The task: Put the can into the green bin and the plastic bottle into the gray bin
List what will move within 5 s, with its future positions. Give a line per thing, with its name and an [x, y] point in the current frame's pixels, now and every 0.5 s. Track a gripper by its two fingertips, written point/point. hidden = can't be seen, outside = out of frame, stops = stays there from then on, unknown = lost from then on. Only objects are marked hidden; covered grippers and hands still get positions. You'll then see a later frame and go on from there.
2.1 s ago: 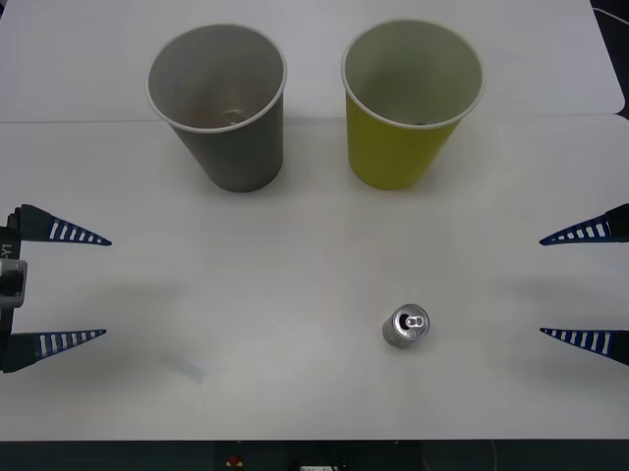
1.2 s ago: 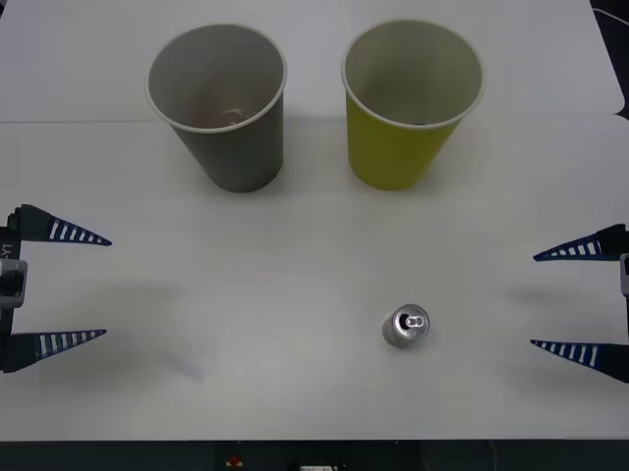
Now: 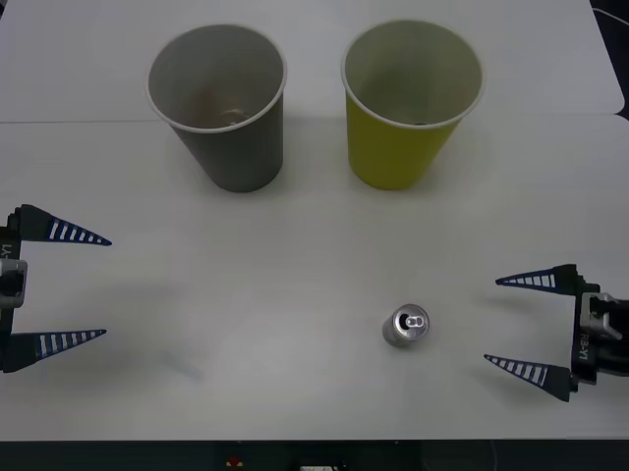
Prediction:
black soda can: [406, 326] [406, 326] [406, 326] [406, 326] [406, 326] [405, 329] [404, 328] [442, 318] [479, 310] [503, 297] [533, 288]
robot's right gripper: [491, 353]/[500, 285] [461, 359]/[473, 294] [431, 361]/[444, 299] [402, 359]/[416, 297] [381, 358]/[396, 297] [380, 337]/[387, 311] [383, 328]/[384, 324] [416, 317]/[417, 312] [454, 312]/[454, 308] [480, 296]/[482, 291] [512, 288]/[513, 282]

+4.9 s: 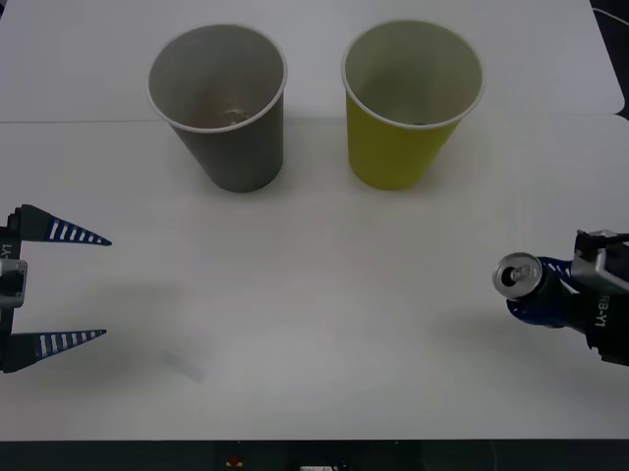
black soda can: [532, 289] [539, 276] [527, 213] [523, 138] [501, 75] [467, 30] [449, 17] [444, 15] hidden hidden hidden
robot's right gripper: [509, 288]/[511, 283] [516, 277]/[517, 272] [501, 215]/[503, 210] [498, 137]/[502, 132] [477, 72]/[480, 68] [447, 26]/[450, 24] [429, 11]/[433, 9] [416, 23]/[442, 6] [400, 31]/outside outside [398, 4]/outside

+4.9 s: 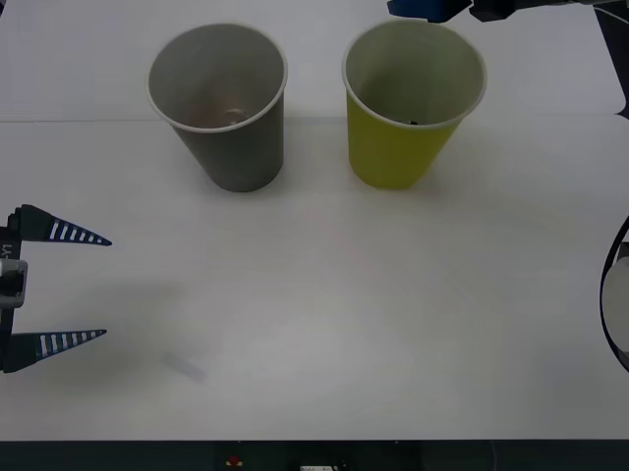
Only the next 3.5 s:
robot's right gripper: outside [416, 49]/outside [427, 147]/[475, 91] [437, 211]/[477, 150] [459, 257]/[490, 190] [496, 284]/[514, 214] [524, 307]/[532, 232] [536, 309]/[540, 230]

